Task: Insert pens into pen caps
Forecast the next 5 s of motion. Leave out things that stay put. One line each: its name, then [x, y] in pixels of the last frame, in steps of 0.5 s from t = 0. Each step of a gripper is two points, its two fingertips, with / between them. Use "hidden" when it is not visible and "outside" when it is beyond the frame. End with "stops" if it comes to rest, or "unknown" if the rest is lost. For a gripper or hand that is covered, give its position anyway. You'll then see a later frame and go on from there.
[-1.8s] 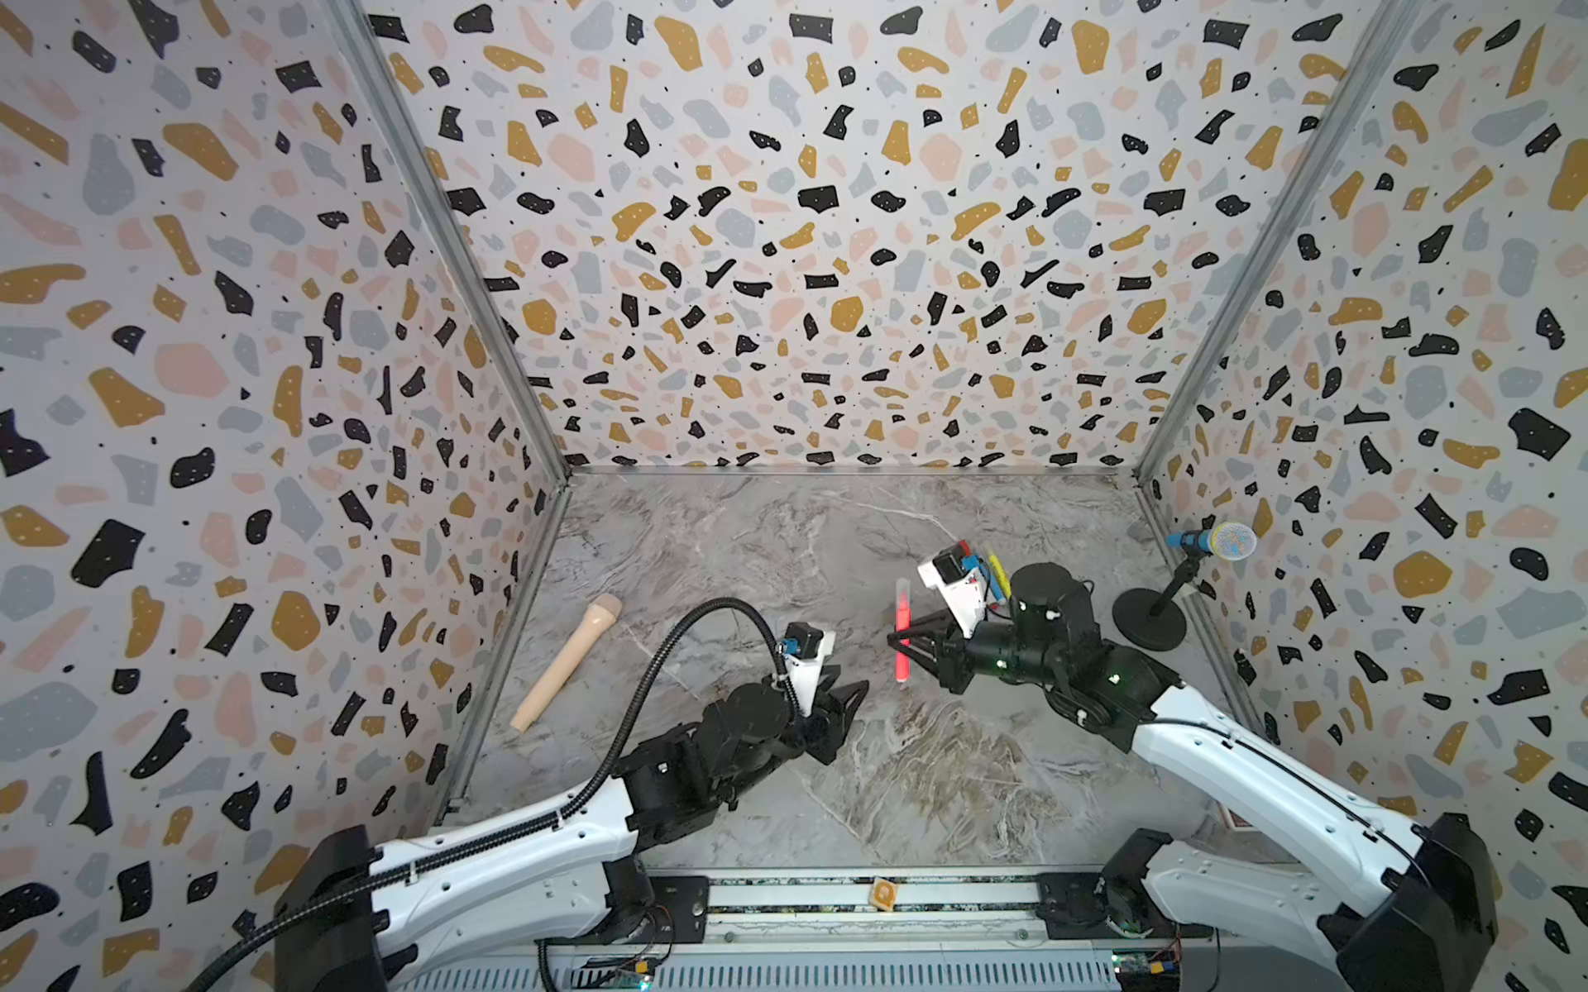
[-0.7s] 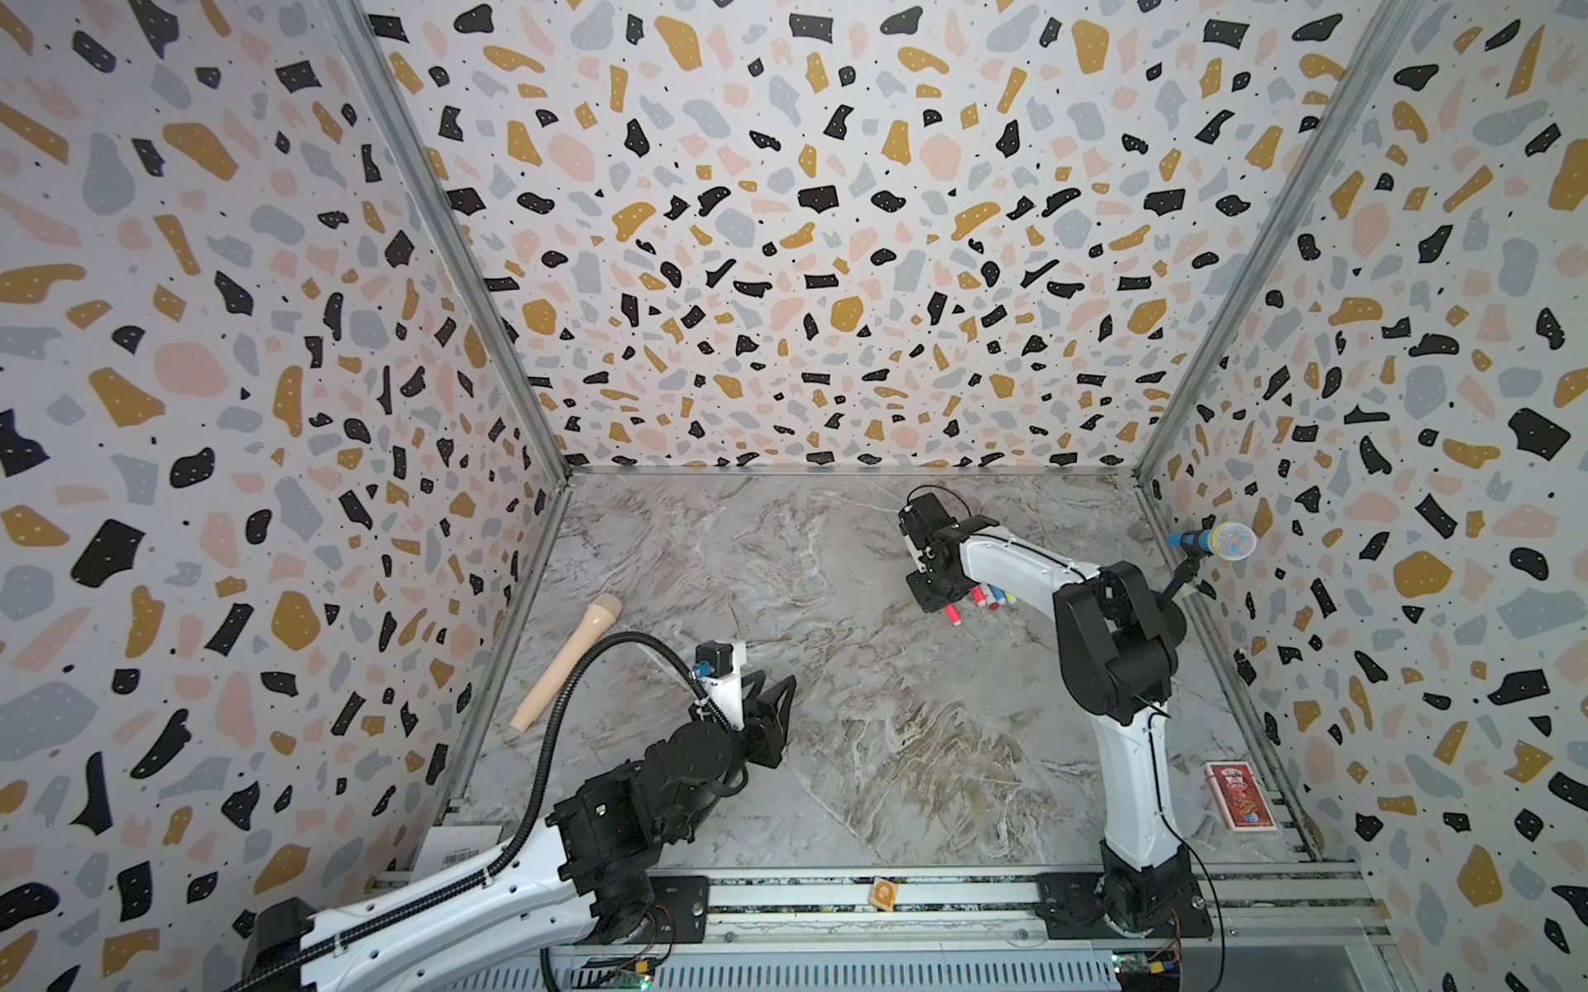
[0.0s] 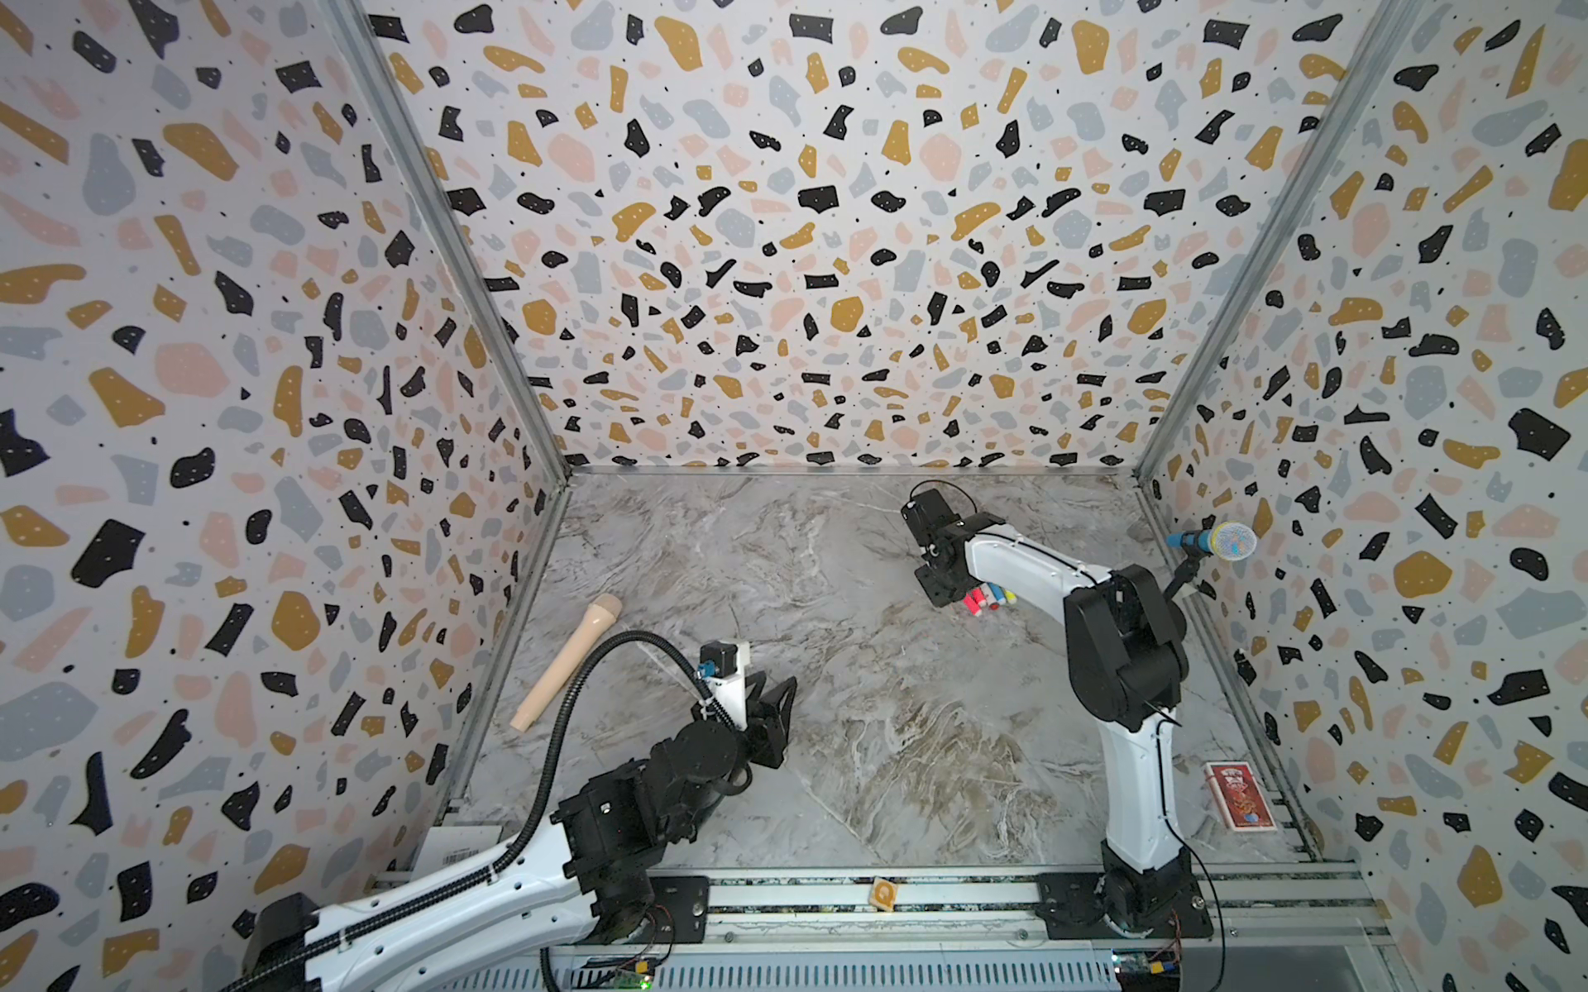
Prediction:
left gripper: [762, 672]/[794, 680] [662, 660]/[710, 650] [612, 668]/[669, 644] [592, 685]/[655, 652] [572, 695]/[638, 653] [557, 693]/[626, 648] [543, 692]/[614, 644] [526, 705]/[593, 651] [517, 690]/[590, 633] [525, 670]/[598, 619] [549, 651]/[622, 617]
right gripper: [940, 603]/[965, 593] [993, 599]/[1038, 591] [1040, 632]/[1108, 632] [1059, 654]/[1136, 660] [1062, 657]/[1139, 665] [1062, 655]/[1138, 662] [1065, 647]/[1140, 657] [1094, 612]/[1172, 636] [1111, 599]/[1187, 626] [1080, 603]/[1160, 623] [1047, 617]/[1126, 625]

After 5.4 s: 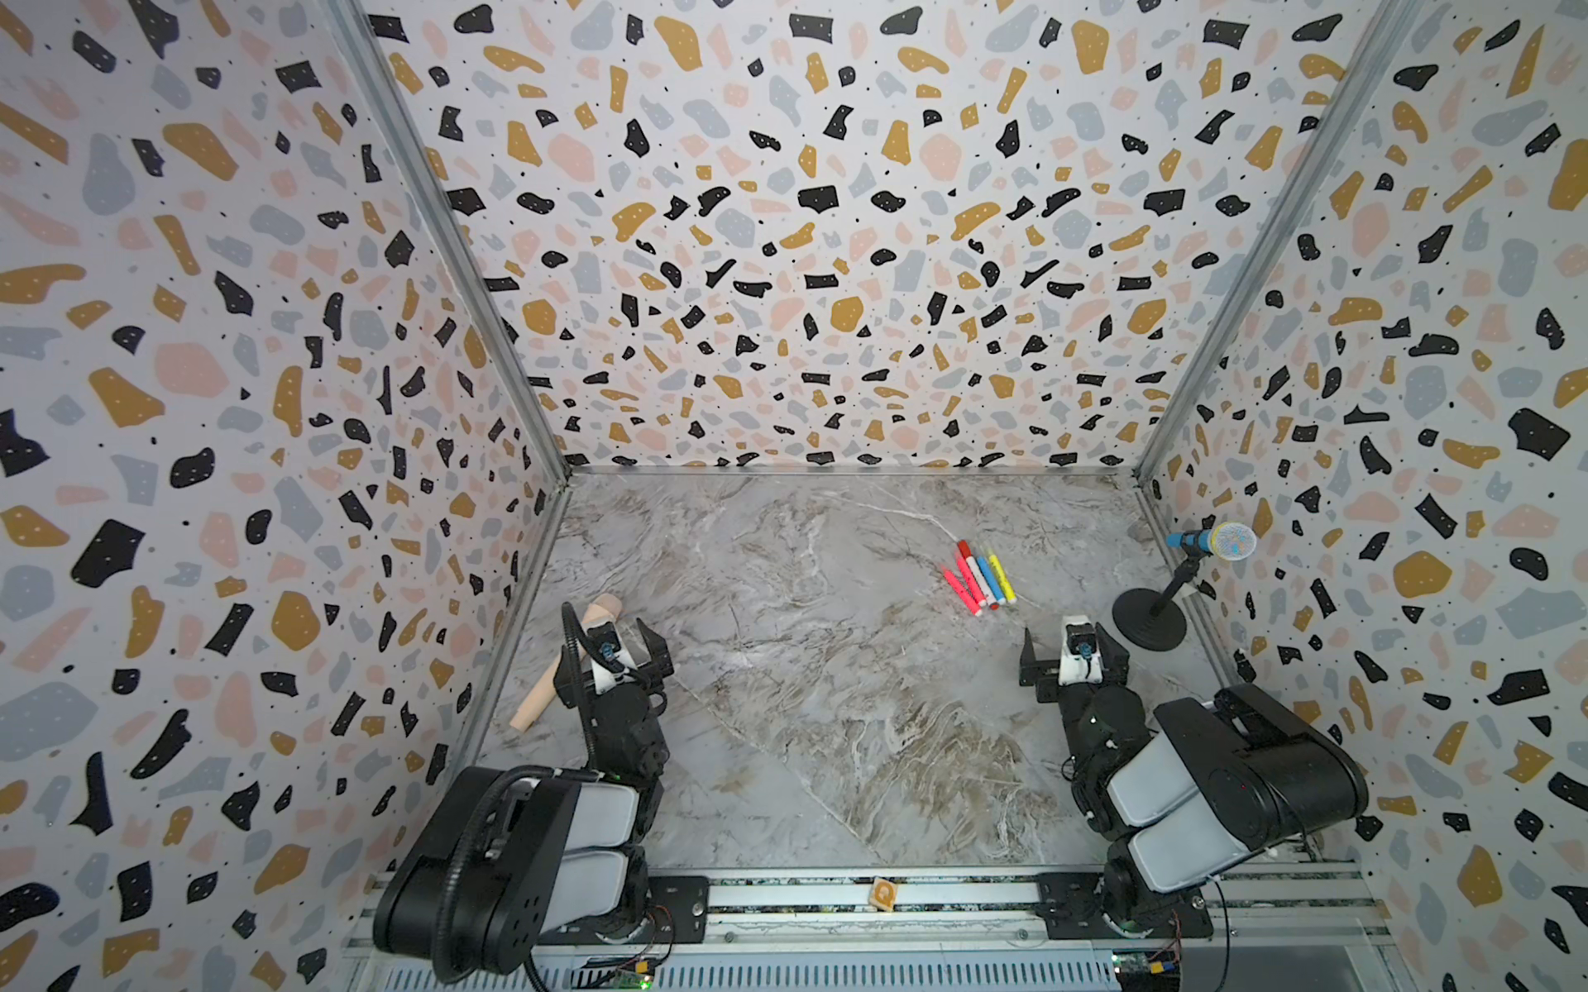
right gripper: [1027, 627]/[1102, 625] [1035, 614]/[1112, 615] [1043, 602]/[1122, 605] stops

